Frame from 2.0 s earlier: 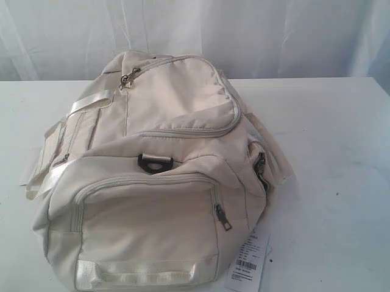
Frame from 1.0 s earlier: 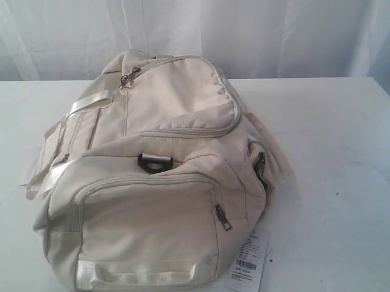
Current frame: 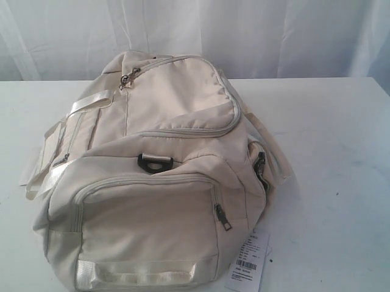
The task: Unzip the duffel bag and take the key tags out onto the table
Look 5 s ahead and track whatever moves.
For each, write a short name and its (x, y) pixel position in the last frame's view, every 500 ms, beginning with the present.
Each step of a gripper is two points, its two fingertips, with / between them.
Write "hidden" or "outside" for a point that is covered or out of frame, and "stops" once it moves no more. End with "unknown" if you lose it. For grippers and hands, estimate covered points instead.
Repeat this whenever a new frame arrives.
cream duffel bag: (155, 173) (155, 173) (155, 173) (155, 173) (155, 173) (154, 175) (136, 178) (139, 178) (145, 178) (154, 179) (158, 180)
robot's left gripper: outside outside outside (68, 163)/(70, 164) (72, 140)/(96, 156) (91, 193)/(99, 198) (48, 208)/(53, 212) (56, 211)/(62, 215) (58, 208)/(64, 213) (57, 202)/(63, 206) (59, 204)/(65, 208)
robot's right gripper: outside outside (288, 75)/(289, 75) (265, 51)/(265, 51) (365, 75)/(365, 75) (295, 106)/(295, 105) (273, 97)/(276, 97) (207, 76)/(232, 82) (211, 101)/(213, 101) (256, 113)/(259, 113) (266, 110)/(281, 108)

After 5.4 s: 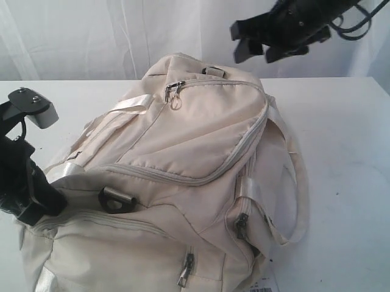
robot's right gripper: (233, 61)/(263, 61) (167, 94)/(193, 96) (164, 98)/(189, 102) (156, 99)/(180, 103) (158, 103)/(174, 106) (171, 96)/(172, 96) (202, 80)/(203, 80) (224, 82)/(225, 82) (255, 98)/(256, 97) (282, 86)/(283, 86) (293, 84)/(294, 83)

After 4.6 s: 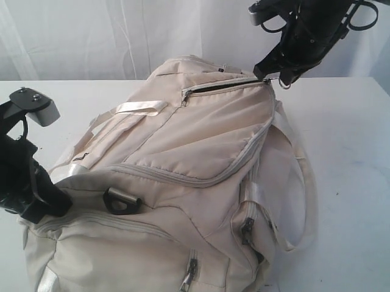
cream duffel bag: (166, 182) (167, 182) (170, 183) (174, 185) (173, 184) (173, 184) (173, 184) (172, 182) stops
robot's left gripper: (63, 206)/(69, 210) (63, 206)/(69, 210) (66, 206)/(71, 210) (76, 174)/(99, 193) (94, 60)/(125, 71) (192, 63)/(210, 89) (208, 71)/(223, 94) (206, 52)/(208, 56) (201, 55)/(204, 58) (197, 58)/(200, 62) (188, 56)/(191, 59)
robot's right gripper: (286, 82)/(287, 81) (295, 86)/(296, 86) (298, 92)/(299, 91) (292, 93)/(293, 93) (284, 86)/(285, 86) (278, 83)/(279, 82) (278, 82)/(279, 82) (279, 82)/(280, 82) (283, 119)/(284, 119) (285, 133)/(286, 133) (293, 136)/(294, 135)

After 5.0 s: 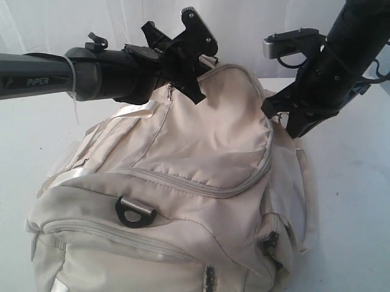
robot's left gripper: (188, 56)/(191, 59) (184, 57)/(187, 60) (174, 57)/(177, 60) (159, 37)/(179, 53) (157, 30)/(172, 39) (131, 27)/(144, 33) outside (186, 40)/(188, 40) (128, 147)/(129, 148) (132, 150)/(132, 151) (133, 149)/(134, 150)
robot's right gripper: (293, 136)/(294, 135) (302, 159)/(303, 159) (319, 191)/(319, 191) (311, 175)/(311, 175) (309, 170)/(309, 170) (309, 174)/(309, 174) (310, 173)/(310, 173) (310, 174)/(310, 174) (303, 149)/(303, 149) (270, 149)/(294, 138) (265, 152)/(287, 142)

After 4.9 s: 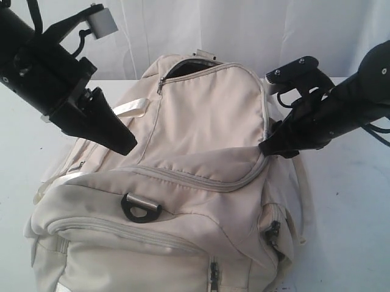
robot's left gripper: (133, 149)/(134, 150) (133, 150)/(134, 151) (133, 150)/(134, 151) (133, 150)/(134, 151) (133, 150)/(134, 151) (133, 157)/(134, 157) (133, 156)/(134, 157) (133, 156)/(134, 157) (133, 156)/(134, 157) (133, 157)/(134, 158) (140, 149)/(141, 150)
robot's right gripper: (265, 150)/(289, 139) (275, 155)/(276, 154) (287, 164)/(287, 164) (290, 178)/(291, 178) (277, 187)/(278, 187) (264, 193)/(264, 193) (239, 205)/(240, 204) (227, 199)/(227, 198) (191, 239)/(192, 237) (201, 258)/(219, 215) (232, 137)/(262, 114)

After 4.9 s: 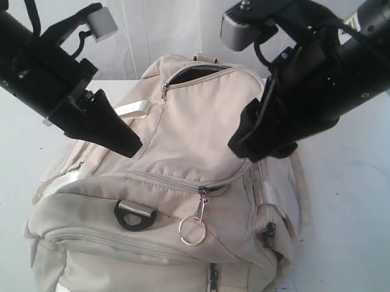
cream duffel bag: (167, 179) (167, 179) (167, 179) (167, 179) (167, 179) (167, 179) (166, 179) (164, 179) (163, 179) (159, 179) (156, 180)
robot's left gripper: (139, 152)/(140, 153) (158, 194)/(159, 196) (191, 212)/(193, 215) (187, 203)/(219, 237) (196, 211)/(208, 225) (193, 204)/(197, 210) (174, 204)/(177, 210) (152, 198)/(155, 204) (109, 190)/(111, 196) (45, 170)/(49, 176) (26, 160)/(30, 166)
robot's right gripper: (230, 154)/(257, 127) (229, 134)/(261, 118) (253, 134)/(280, 122) (256, 139)/(283, 127) stops

